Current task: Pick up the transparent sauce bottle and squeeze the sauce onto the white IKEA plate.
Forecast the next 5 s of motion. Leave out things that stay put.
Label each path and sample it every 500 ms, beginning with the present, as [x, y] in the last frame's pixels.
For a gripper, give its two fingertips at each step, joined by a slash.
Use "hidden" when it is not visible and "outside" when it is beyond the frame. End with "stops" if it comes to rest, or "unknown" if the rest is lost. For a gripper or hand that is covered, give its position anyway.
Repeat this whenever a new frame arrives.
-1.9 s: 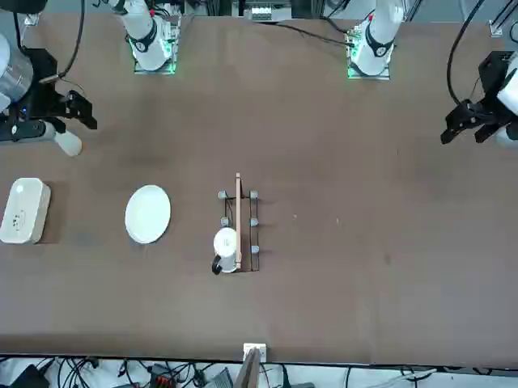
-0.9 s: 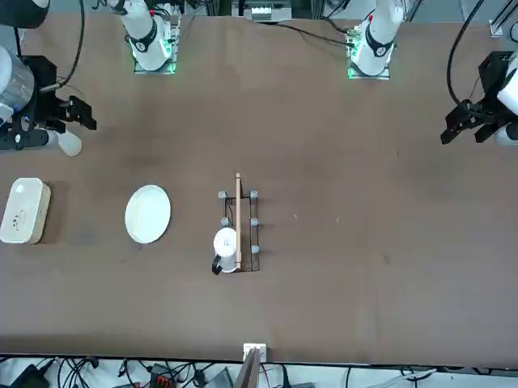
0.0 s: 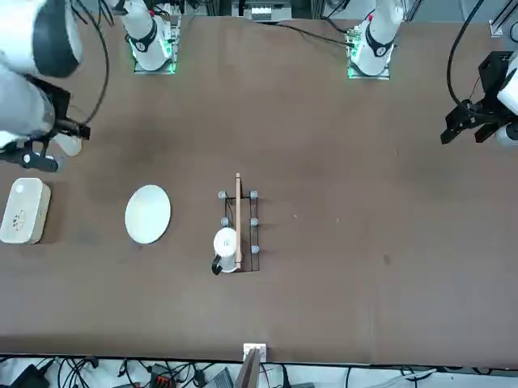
transparent sauce bottle with blue cap: [61, 136] hidden [61, 136] [61, 136] [61, 136] [61, 136] [61, 136] [61, 134] [59, 136] [57, 149] [66, 168]
left gripper: [50, 136]/[83, 132] [50, 150]/[79, 129] [60, 147]/[79, 124] [63, 152]/[82, 130] [63, 151]/[83, 133] [61, 151]/[79, 132] [53, 146]/[70, 127] [49, 139]/[65, 122] [49, 138]/[61, 125] [47, 152]/[58, 139] [56, 172]/[64, 158]

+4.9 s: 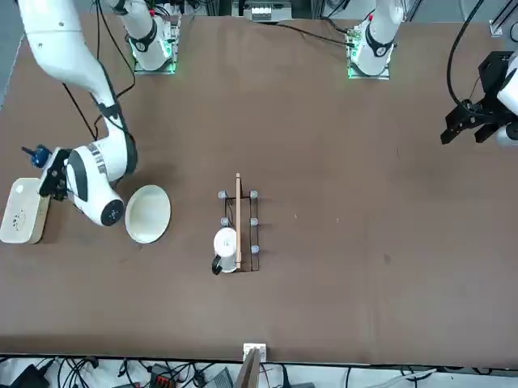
transparent sauce bottle with blue cap: [58, 166] [87, 175] [126, 179] [153, 184] [165, 186] [176, 188] [175, 190] [172, 191] [166, 193] [159, 193] [153, 191]
left gripper: [49, 170]/[57, 156] [79, 180]/[85, 165] [120, 186]/[124, 170] [148, 192]/[149, 175] [162, 195]/[159, 179] [175, 197]/[167, 183] [175, 199]/[165, 186] [173, 202]/[161, 189] [168, 204]/[155, 192] [162, 204]/[148, 194] [157, 202]/[142, 193]

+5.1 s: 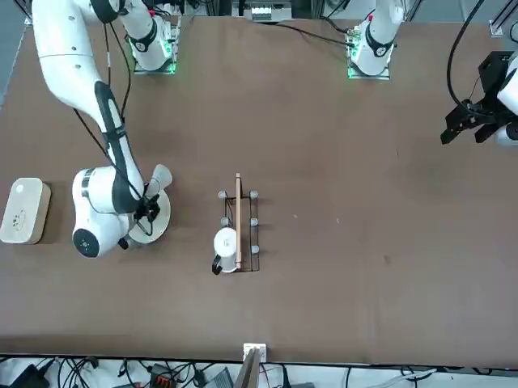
transparent sauce bottle with blue cap: [151, 191] [153, 180] [156, 179] [160, 182] [163, 185] [161, 191] [157, 196] [151, 199] [141, 195] [117, 178] [92, 162]
left gripper: [156, 201]/[141, 193] [158, 191]/[142, 182] [160, 191]/[145, 181] [163, 194]/[148, 184] [165, 197]/[151, 186] [162, 202]/[150, 189] [156, 207]/[147, 192] [148, 208]/[143, 192] [135, 203]/[135, 186] [109, 184]/[114, 168] [84, 167]/[91, 152]

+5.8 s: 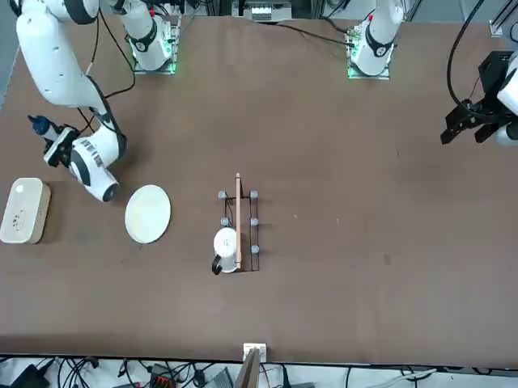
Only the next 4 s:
left gripper: [45, 141]/[57, 128] [49, 140]/[60, 126] [49, 141]/[65, 122] [55, 148]/[72, 128] [61, 169]/[78, 150] [67, 190]/[87, 173] [72, 199]/[98, 187] [62, 200]/[95, 197] [55, 179]/[91, 183]

